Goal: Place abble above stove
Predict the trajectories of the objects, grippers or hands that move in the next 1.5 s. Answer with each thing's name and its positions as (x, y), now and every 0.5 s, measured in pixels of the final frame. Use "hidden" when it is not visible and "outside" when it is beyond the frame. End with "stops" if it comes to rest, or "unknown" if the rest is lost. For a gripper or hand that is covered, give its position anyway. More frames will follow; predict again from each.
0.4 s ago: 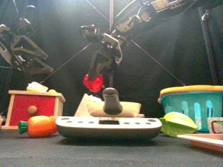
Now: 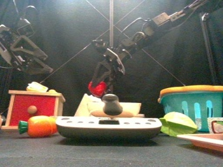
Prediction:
red toy apple: (98, 89) (120, 96) (133, 110) (140, 118)
robot's right gripper: (99, 81) (119, 90) (135, 107) (140, 114)

